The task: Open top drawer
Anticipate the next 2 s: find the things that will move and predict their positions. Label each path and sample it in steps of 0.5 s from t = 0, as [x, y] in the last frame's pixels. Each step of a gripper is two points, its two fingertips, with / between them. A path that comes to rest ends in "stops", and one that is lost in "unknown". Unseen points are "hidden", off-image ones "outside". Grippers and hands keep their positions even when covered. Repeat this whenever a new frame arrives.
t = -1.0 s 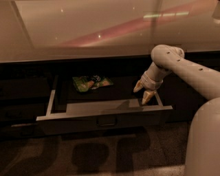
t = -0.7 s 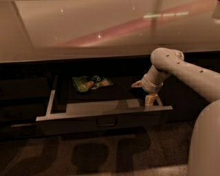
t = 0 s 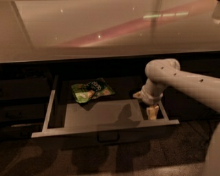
dark gray drawer: [106, 110] [107, 118] [109, 127] stops
green chip bag: [92, 90] [93, 101] [93, 113] stops
robot gripper: [133, 96]/[152, 121] [136, 110]/[156, 138] [141, 122]/[162, 156] [140, 116]/[162, 151] [140, 111]/[163, 146]

